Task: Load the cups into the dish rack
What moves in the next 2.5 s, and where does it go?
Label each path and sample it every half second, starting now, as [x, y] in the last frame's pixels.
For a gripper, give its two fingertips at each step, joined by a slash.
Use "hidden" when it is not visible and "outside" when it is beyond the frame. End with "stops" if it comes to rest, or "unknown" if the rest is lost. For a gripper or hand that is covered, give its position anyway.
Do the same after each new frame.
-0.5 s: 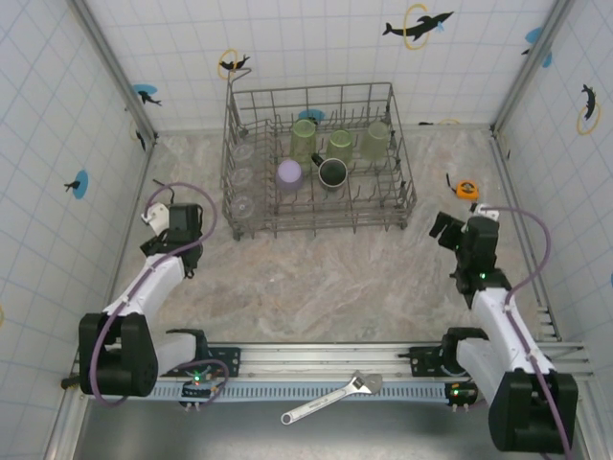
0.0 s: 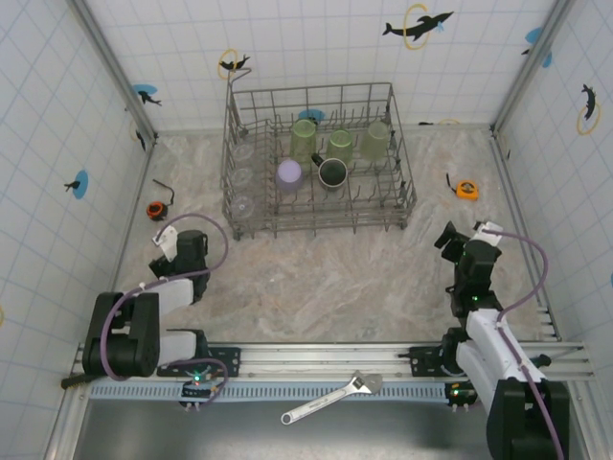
robot's left gripper: [155, 260]/[183, 241] [159, 257]/[189, 241] [176, 244]/[207, 235] [180, 244]/[212, 237] stops
robot's right gripper: [450, 223]/[482, 238] [448, 237]/[481, 252] [449, 226]/[482, 241] [446, 223]/[480, 236] [434, 229]/[469, 237] [435, 231]/[469, 240]

